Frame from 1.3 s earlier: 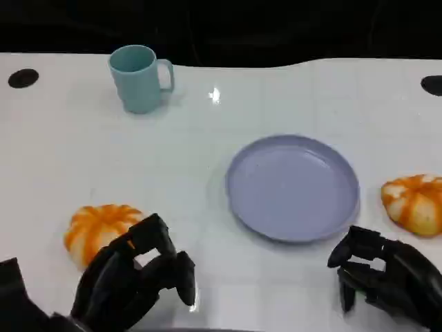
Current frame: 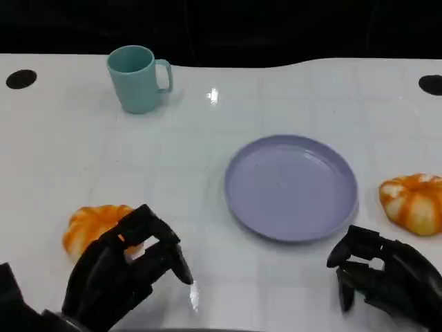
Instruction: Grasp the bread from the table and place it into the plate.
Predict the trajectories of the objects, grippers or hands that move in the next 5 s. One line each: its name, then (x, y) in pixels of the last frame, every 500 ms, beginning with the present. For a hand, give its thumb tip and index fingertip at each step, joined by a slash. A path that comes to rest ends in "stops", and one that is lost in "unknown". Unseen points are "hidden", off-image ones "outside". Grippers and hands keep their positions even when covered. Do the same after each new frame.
orange striped bread roll: (105, 237) (105, 237) (105, 237) (105, 237) (105, 237) (104, 237) (104, 233) (110, 223) (121, 209) (144, 187) (185, 170)
left robot hand: (191, 283)/(179, 241) (176, 269)/(178, 206) (162, 257)/(174, 177) (139, 264)/(156, 181) (118, 272)/(144, 196) (111, 269)/(140, 209) (111, 263)/(134, 212) (122, 251)/(137, 206) (135, 237)/(147, 200) (158, 214)/(169, 181) (198, 199)/(209, 165)

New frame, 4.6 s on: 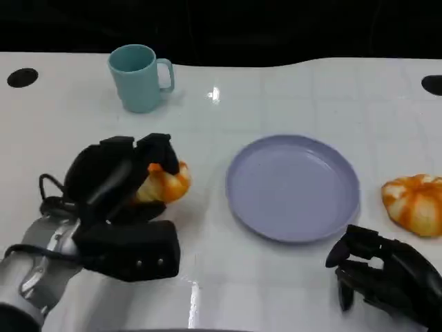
orange striped bread roll: (152, 179) (193, 168) (239, 159) (261, 162) (280, 171) (277, 180) (271, 184) stops
left robot hand: (165, 206)/(176, 173) (206, 198)/(217, 163) (250, 187)/(263, 154) (272, 190)/(286, 157) (288, 197)/(306, 164) (287, 203)/(308, 158) (281, 201)/(304, 144) (279, 202)/(302, 140) (275, 206)/(293, 148) (264, 207)/(281, 167) (233, 216)/(241, 209)

